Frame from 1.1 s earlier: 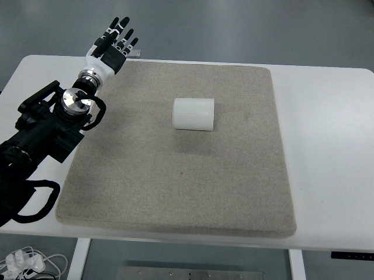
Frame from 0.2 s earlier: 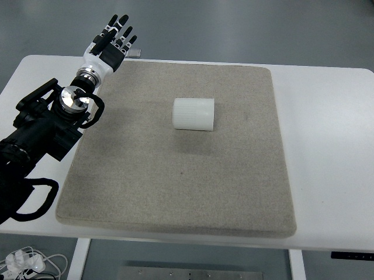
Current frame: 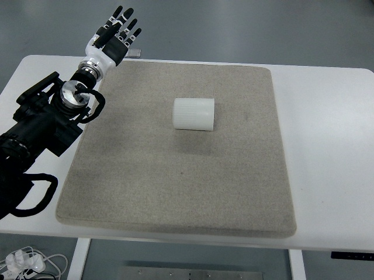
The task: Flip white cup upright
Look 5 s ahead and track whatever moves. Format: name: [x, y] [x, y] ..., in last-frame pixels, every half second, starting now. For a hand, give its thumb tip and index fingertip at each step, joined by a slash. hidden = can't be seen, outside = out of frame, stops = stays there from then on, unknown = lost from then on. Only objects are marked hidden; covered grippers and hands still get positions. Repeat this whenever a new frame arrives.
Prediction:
white cup: [193, 114] [193, 114] [193, 114] [193, 114] [193, 114] [193, 114] [193, 115] [195, 107] [198, 99] [198, 81] [184, 75]
black and white robot hand: [131, 9]/[121, 6] [173, 27]/[161, 6] [186, 64]/[193, 23] [181, 98]/[205, 58] [180, 114]/[209, 80] [187, 123]/[214, 91] [193, 130]/[218, 101] [198, 122]/[221, 94] [203, 114]/[224, 87] [203, 92]/[218, 60] [186, 82]/[194, 48]

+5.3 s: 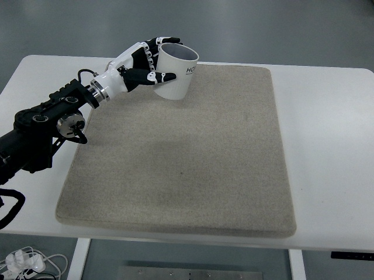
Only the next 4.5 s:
white cup: [175, 71] [171, 83] [174, 90] [177, 98] [179, 102] [172, 105] stops
black and white robot hand: [175, 76]/[179, 40] [171, 88]/[175, 54] [176, 95]/[178, 62] [180, 103]/[181, 70] [181, 101]/[179, 63] [176, 73]/[173, 29] [159, 34]/[152, 7] [138, 17]/[124, 0] [124, 19]/[108, 6] [124, 22]/[114, 16]

